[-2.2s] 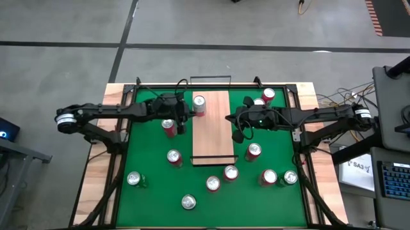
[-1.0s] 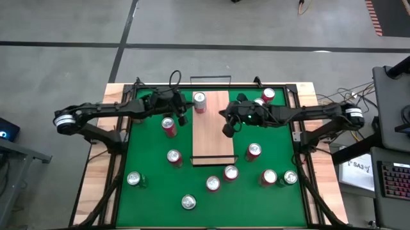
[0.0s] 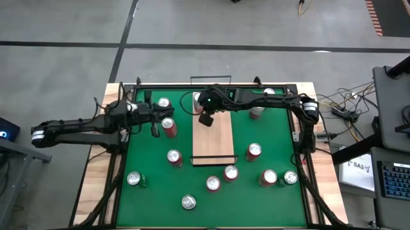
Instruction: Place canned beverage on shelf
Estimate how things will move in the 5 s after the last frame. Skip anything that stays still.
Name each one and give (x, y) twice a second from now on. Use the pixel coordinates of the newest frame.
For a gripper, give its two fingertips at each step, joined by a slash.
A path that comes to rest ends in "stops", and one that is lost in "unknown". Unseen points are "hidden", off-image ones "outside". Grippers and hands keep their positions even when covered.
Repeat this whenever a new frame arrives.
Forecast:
silver and red can: (200, 103) (200, 103) (199, 102) (199, 102) (199, 100) (199, 97) (199, 95) stops
robot's right gripper: (202, 106)/(202, 106) (202, 106)/(202, 106) (201, 102)/(201, 102) (201, 103)/(201, 103) (199, 101)/(199, 101) (199, 99)/(199, 99) (200, 99)/(200, 99) (200, 97)/(200, 97) (204, 99)/(204, 99) (206, 91)/(206, 91) (205, 96)/(205, 96)

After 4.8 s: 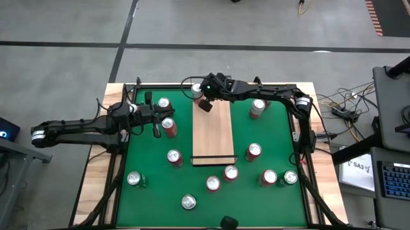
robot's left gripper: (175, 110)/(175, 110) (175, 110)/(175, 110) (175, 110)/(175, 110) (175, 110)/(175, 110) (178, 126)/(178, 126) (180, 139)/(180, 139) (179, 140)/(179, 140) (176, 139)/(176, 139) (172, 137)/(172, 137) stops
robot's right gripper: (205, 91)/(205, 91) (199, 98)/(199, 98) (198, 96)/(198, 96) (201, 106)/(201, 106) (211, 126)/(211, 126) (227, 149)/(227, 149) (249, 154)/(249, 154) (239, 161)/(240, 160) (234, 183)/(234, 183) (239, 180)/(239, 180) (233, 181)/(233, 180)

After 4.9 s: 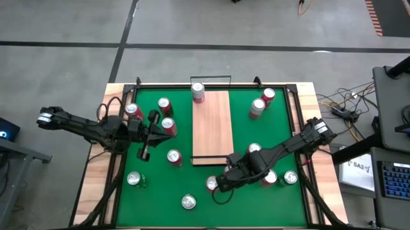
red can: (231, 174) (231, 174) hidden hidden hidden hidden hidden (241, 179) (228, 161) (219, 129) (229, 126)
robot's right gripper: (233, 181)/(233, 181) (228, 182)/(238, 179) (224, 175)/(239, 171) (224, 174)/(238, 170) (223, 174)/(238, 170) (224, 175)/(236, 171) (227, 176)/(239, 172) (236, 176)/(248, 171) (230, 159)/(238, 152) (218, 122)/(227, 117) (226, 124)/(236, 119)

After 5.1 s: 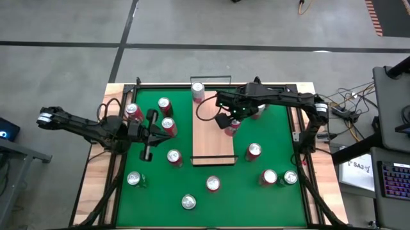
red can: (233, 127) (231, 127) (228, 126) (224, 126) (222, 126) (221, 126) (220, 126) (219, 126) (219, 126) (216, 129) (213, 131)
robot's right gripper: (226, 124)/(237, 119) (224, 125)/(235, 120) (220, 124)/(230, 119) (218, 124)/(229, 119) (214, 124)/(225, 119) (209, 123)/(221, 117) (203, 111)/(214, 103) (222, 107)/(226, 103) (227, 111)/(227, 111) (225, 121)/(225, 121) (217, 129)/(217, 129)

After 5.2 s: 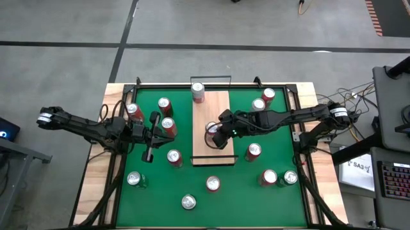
red can: (212, 132) (212, 132) hidden hidden hidden (209, 132) (209, 132) (206, 134) (203, 136) stops
robot's right gripper: (216, 130)/(216, 130) (207, 137)/(207, 137) (202, 130)/(202, 130) (203, 121)/(203, 121) (217, 123)/(217, 123) (213, 131)/(213, 131) (215, 124)/(215, 124) (214, 127)/(214, 127) (210, 133)/(210, 133) (211, 140)/(211, 140) (209, 142)/(209, 142)

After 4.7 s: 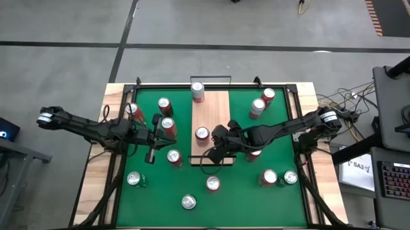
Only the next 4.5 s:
robot's right gripper: (212, 139)/(212, 139) (205, 141)/(205, 141) (201, 126)/(201, 126) (200, 128)/(200, 128) (202, 128)/(202, 128) (206, 127)/(206, 127) (207, 129)/(207, 129) (208, 130)/(208, 130) (209, 142)/(209, 142) (207, 140)/(207, 140)

